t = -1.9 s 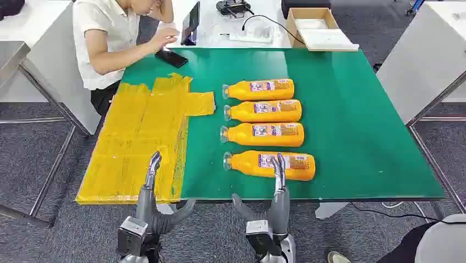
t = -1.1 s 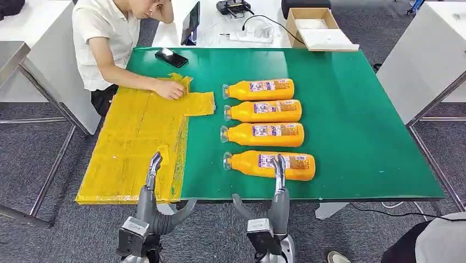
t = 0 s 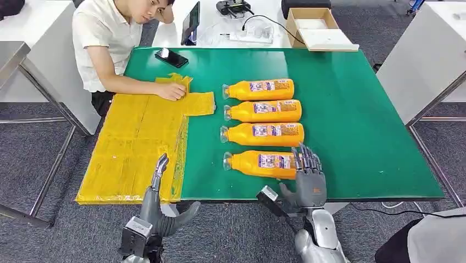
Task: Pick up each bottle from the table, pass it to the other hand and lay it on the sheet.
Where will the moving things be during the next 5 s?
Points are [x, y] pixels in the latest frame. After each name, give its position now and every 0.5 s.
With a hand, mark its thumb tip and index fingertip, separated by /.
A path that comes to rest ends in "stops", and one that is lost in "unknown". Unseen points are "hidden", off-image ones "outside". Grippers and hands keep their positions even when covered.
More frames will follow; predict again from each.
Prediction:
orange detergent bottle: [272, 165] [272, 165] [271, 163] [271, 160] [270, 157] [252, 163] [245, 155] [214, 166] [180, 183] [170, 185] [164, 182]
black smartphone: [171, 57] [171, 57] [171, 57] [175, 59] [180, 60] [199, 58] [206, 57] stops
left robot hand: [198, 203]/[166, 154] [202, 202]/[171, 153] [203, 202]/[174, 152] [204, 201]/[175, 151] [205, 201]/[177, 150] [191, 188]/[156, 149] [198, 197]/[171, 155] [208, 207]/[184, 164] [206, 200]/[182, 152] [188, 191]/[176, 150] [181, 185]/[167, 151]
right robot hand: [281, 184]/[294, 148] [283, 181]/[299, 147] [282, 179]/[299, 146] [284, 179]/[297, 146] [285, 178]/[295, 147] [270, 183]/[280, 153] [263, 178]/[279, 148] [239, 186]/[252, 153] [210, 204]/[218, 165] [200, 211]/[210, 171] [205, 217]/[218, 172]
human hand on the left: [182, 87]/[185, 91] [182, 87]/[185, 91] [183, 87]/[186, 91] [178, 72]/[183, 76] [174, 56]/[180, 61] [187, 54]/[194, 59] [192, 55]/[199, 61] [193, 58]/[200, 65] stops
human hand on the right: [159, 11]/[162, 4] [157, 9]/[159, 2] outside outside outside [150, 4]/[149, 0] [156, 7]/[150, 2] [160, 10]/[150, 6] [156, 17]/[141, 9] [159, 16]/[144, 6] [160, 15]/[147, 5]

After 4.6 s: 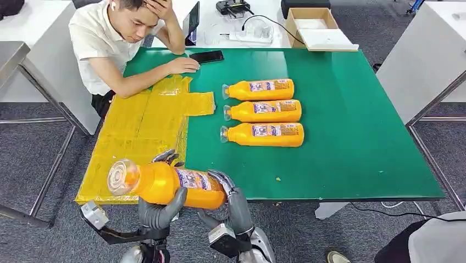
orange detergent bottle: [169, 185] [162, 181] [156, 178] [141, 170] [148, 165] [155, 161] [162, 160] [163, 160] [162, 156] [157, 128] [157, 81]
orange detergent bottle: [264, 134] [264, 134] [264, 134] [264, 134] [264, 134] [264, 134] [265, 138] [270, 157] [269, 168] [268, 168] [267, 161]
left robot hand: [183, 189]/[175, 150] [180, 184]/[165, 151] [176, 179]/[155, 152] [163, 176]/[146, 149] [162, 179]/[162, 145] [174, 176]/[176, 142] [182, 176]/[172, 139] [161, 164]/[119, 130] [143, 162]/[87, 129] [144, 161]/[86, 129] [150, 158]/[96, 124]
right robot hand: [199, 212]/[209, 172] [206, 218]/[220, 172] [212, 224]/[231, 173] [249, 208]/[270, 162] [272, 196]/[288, 153] [263, 194]/[277, 151] [257, 197]/[273, 154] [242, 201]/[263, 157] [260, 192]/[276, 154] [276, 186]/[290, 150] [280, 178]/[291, 145]
human hand on the left: [193, 59]/[200, 66] [193, 59]/[200, 66] [192, 59]/[200, 66] [192, 59]/[199, 66] [192, 59]/[199, 67] [192, 60]/[199, 67] [201, 70]/[206, 78] [224, 129]/[228, 138] [226, 153]/[226, 165] [190, 126]/[199, 137] [186, 79]/[195, 83]
human hand on the right: [159, 16]/[146, 5] [160, 15]/[147, 5] [161, 15]/[149, 5] [161, 15]/[149, 5] [160, 15]/[148, 5] [162, 13]/[150, 4] [168, 9]/[159, 1] [175, 8]/[170, 1] [177, 7]/[173, 1] [171, 8]/[163, 1] [166, 9]/[155, 1]
human hand with red bracelet: outside outside outside outside [427, 110]/[406, 115] [439, 104]/[417, 109] outside outside outside outside outside

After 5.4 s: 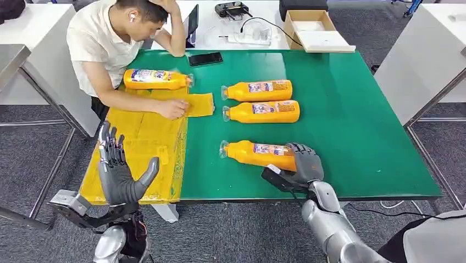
orange detergent bottle: [267, 155] [245, 158] [210, 170] [187, 177] [183, 177] [178, 177] [140, 169] [145, 162] [156, 160] [169, 158] [172, 160]
left robot hand: [156, 158]/[106, 122] [186, 175]/[154, 147] [203, 184]/[177, 148] [210, 188]/[189, 150] [204, 185]/[186, 154] [198, 182]/[183, 157] [160, 175]/[131, 154] [155, 174]/[150, 144] [165, 174]/[168, 143] [185, 181]/[186, 140] [194, 183]/[184, 136]
right robot hand: [280, 173]/[288, 145] [261, 180]/[272, 152] [230, 193]/[235, 159] [209, 205]/[209, 164] [203, 214]/[203, 166] [196, 223]/[196, 167] [242, 208]/[252, 159] [285, 186]/[303, 145] [282, 181]/[299, 145] [277, 184]/[293, 149] [277, 187]/[293, 153]
human hand on the left: [186, 103]/[188, 108] [186, 104]/[187, 108] [187, 104]/[188, 108] [187, 104]/[189, 108] [187, 104]/[189, 108] [187, 104]/[189, 108] [187, 104]/[189, 108] [187, 104]/[189, 108] [187, 104]/[189, 108] [188, 102]/[189, 107] [218, 95]/[221, 102]
human hand on the right: [165, 11]/[151, 1] [159, 15]/[138, 4] [162, 13]/[146, 2] [163, 12]/[152, 1] [164, 12]/[155, 1] [165, 11]/[157, 1] [166, 9]/[159, 1] [164, 5]/[159, 0] [166, 8]/[161, 1] [171, 8]/[166, 1] [173, 7]/[169, 1]
human hand with red bracelet: outside outside outside outside outside outside [465, 104]/[452, 110] [441, 97]/[421, 102] [459, 86]/[443, 93] outside outside

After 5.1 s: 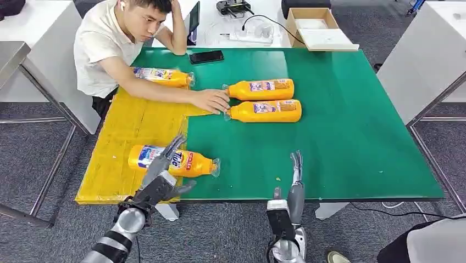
orange detergent bottle: [172, 161] [172, 161] [167, 159] [154, 137] [149, 94] stops
orange detergent bottle: [264, 111] [269, 137] [267, 169] [265, 165] [261, 163] [259, 155] [260, 155] [260, 155] [256, 153] [240, 146] [233, 146]
left robot hand: [195, 182]/[183, 135] [161, 154]/[114, 112] [151, 158]/[98, 114] [151, 158]/[97, 114] [165, 155]/[114, 108] [176, 156]/[140, 106] [185, 161]/[159, 111] [185, 160]/[159, 111] [185, 162]/[158, 115] [183, 172]/[154, 133] [187, 178]/[160, 139]
right robot hand: [277, 188]/[293, 153] [244, 201]/[263, 156] [276, 182]/[289, 144] [278, 183]/[292, 145] [278, 182]/[285, 146] [278, 173]/[280, 143] [278, 170]/[277, 146] [278, 170]/[278, 146] [273, 172]/[275, 146] [254, 177]/[264, 147] [245, 177]/[259, 147]
human hand on the left: [226, 93]/[229, 101] [237, 134]/[240, 142] [231, 153]/[231, 163] [189, 133]/[194, 142] [184, 86]/[190, 97] [169, 121]/[168, 126] stops
human hand on the right: [173, 7]/[169, 1] [178, 9]/[175, 1] [180, 9]/[177, 1] [175, 7]/[171, 1] [171, 7]/[166, 1] [167, 12]/[149, 3] [165, 17]/[146, 6] [166, 15]/[150, 4] [166, 13]/[154, 2] [165, 9]/[157, 1] [168, 9]/[160, 1]

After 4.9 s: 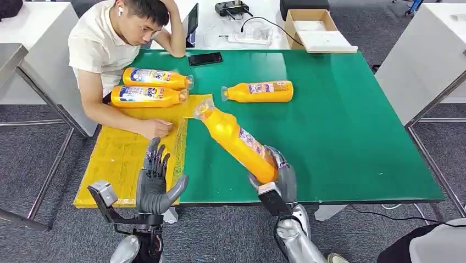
orange detergent bottle: [240, 145] [208, 150] [167, 168] [152, 171] [146, 172] [150, 165] [159, 158] [161, 151] [156, 151] [164, 154] [172, 155]
left robot hand: [186, 175]/[157, 138] [194, 190]/[173, 144] [196, 190]/[179, 138] [191, 189]/[183, 140] [184, 188]/[176, 151] [189, 181]/[175, 149] [182, 174]/[161, 145] [167, 168]/[151, 138] [157, 166]/[151, 136] [169, 167]/[166, 136] [181, 168]/[176, 132]
right robot hand: [250, 175]/[265, 147] [225, 182]/[237, 149] [196, 202]/[206, 160] [184, 206]/[192, 161] [183, 208]/[192, 163] [191, 226]/[200, 175] [248, 209]/[266, 158] [292, 196]/[318, 144] [293, 198]/[321, 141] [288, 188]/[308, 138] [285, 182]/[299, 138]
human hand on the left: [170, 122]/[172, 127] [167, 124]/[169, 130] [168, 122]/[170, 128] [166, 121]/[168, 127] [123, 117]/[124, 123] [112, 116]/[113, 122] [113, 115]/[114, 121] [114, 115]/[115, 121] stops
human hand with red bracelet: outside outside outside outside outside outside [430, 118]/[392, 122] [413, 119]/[382, 125] [428, 109]/[401, 115] [456, 96]/[434, 102] outside

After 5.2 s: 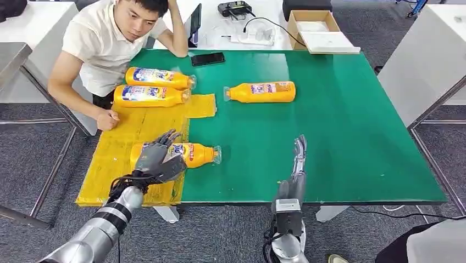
orange detergent bottle: [173, 155] [173, 155] [173, 155] [173, 155] [163, 139] [146, 114] [146, 114] stops
orange detergent bottle: [261, 92] [261, 92] [265, 120] [268, 149] [269, 160] [270, 160] [270, 157] [271, 153] [268, 159] [241, 161] [221, 160]
left robot hand: [183, 169]/[176, 130] [186, 169]/[165, 121] [183, 172]/[153, 126] [180, 175]/[142, 131] [179, 174]/[137, 131] [187, 175]/[151, 131] [198, 179]/[170, 133] [207, 184]/[186, 135] [211, 180]/[192, 132] [204, 180]/[179, 138] [216, 203]/[196, 158]
right robot hand: [283, 182]/[297, 139] [285, 187]/[299, 145] [279, 187]/[292, 147] [273, 187]/[285, 149] [273, 184]/[284, 147] [275, 180]/[284, 142] [279, 174]/[285, 139] [286, 168]/[287, 141] [285, 176]/[282, 148] [255, 182]/[256, 152] [230, 183]/[237, 150]
human hand on the left: [116, 114]/[118, 121] [165, 89]/[167, 95] [193, 111]/[193, 122] [220, 132]/[219, 150] [199, 133]/[205, 146] [161, 122]/[163, 134] [133, 141]/[135, 147] stops
human hand on the right: [170, 5]/[165, 0] [167, 5]/[164, 0] [171, 6]/[167, 0] [174, 7]/[171, 1] [168, 8]/[161, 2] [161, 10]/[146, 2] [163, 10]/[147, 1] [163, 14]/[143, 2] [162, 15]/[146, 2] [162, 16]/[148, 6] [162, 11]/[147, 1]

